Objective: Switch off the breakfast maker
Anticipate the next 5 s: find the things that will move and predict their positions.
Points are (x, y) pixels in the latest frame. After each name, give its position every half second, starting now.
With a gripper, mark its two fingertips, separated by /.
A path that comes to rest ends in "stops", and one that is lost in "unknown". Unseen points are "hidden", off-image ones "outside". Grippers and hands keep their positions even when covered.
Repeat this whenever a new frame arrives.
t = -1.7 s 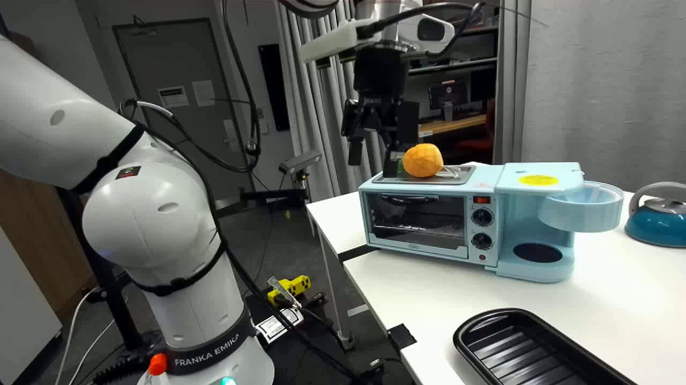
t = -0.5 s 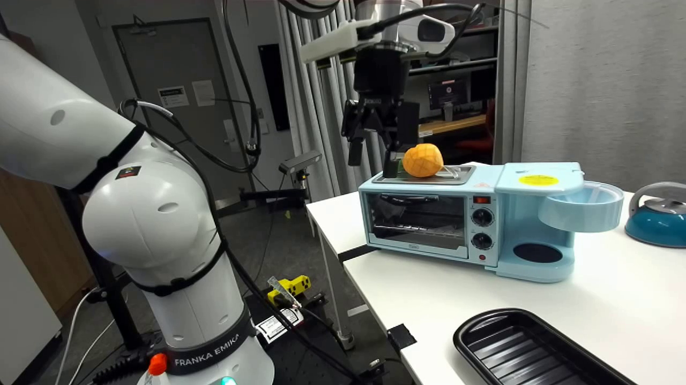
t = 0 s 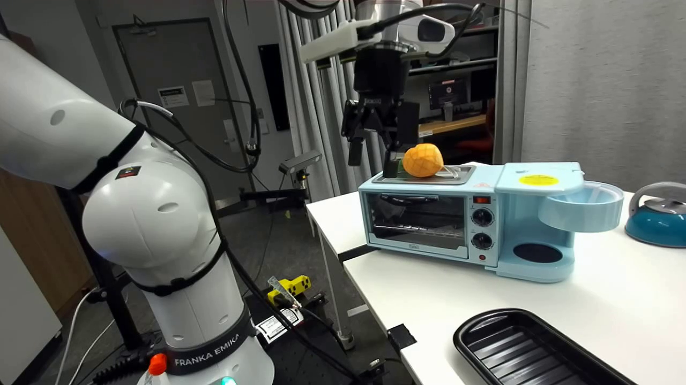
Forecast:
gripper: (390, 176)/(357, 166) (390, 176)/(357, 166) (390, 176)/(357, 166) (390, 176)/(357, 166) (390, 176)/(357, 166) (390, 177)/(357, 167) (412, 172)/(376, 164) (447, 169)/(407, 163) (486, 175)/(442, 170) (493, 175)/(448, 170) (492, 192)/(447, 186)

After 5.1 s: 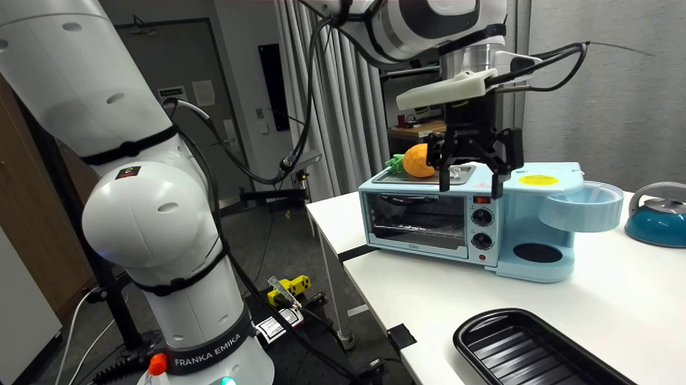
gripper: (496, 197)/(448, 191) (511, 206)/(456, 205) (508, 214)/(455, 213) (498, 213)/(447, 209) (498, 212)/(446, 208) (498, 212)/(446, 208) (498, 212)/(446, 208) (503, 203)/(451, 202) (496, 203)/(460, 203) (483, 208)/(477, 208) (482, 205)/(481, 205)

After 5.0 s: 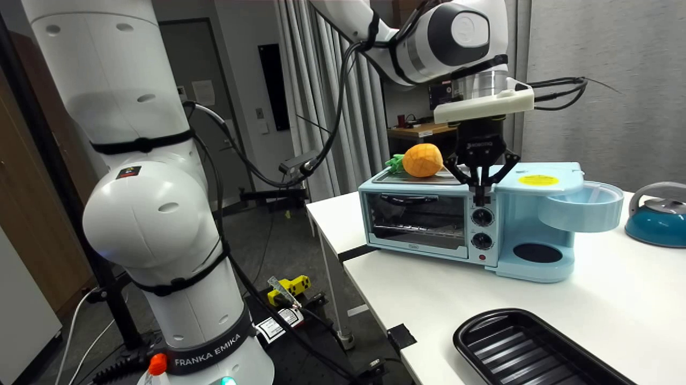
gripper: (482, 205)/(481, 205) (484, 209)/(484, 209) (483, 210)/(483, 210) (483, 208)/(482, 208) (483, 206)/(483, 206) (480, 197)/(480, 197) (481, 184)/(481, 184) (468, 169)/(467, 169) (466, 169)/(466, 169) (476, 163)/(453, 170) (483, 155)/(439, 170)

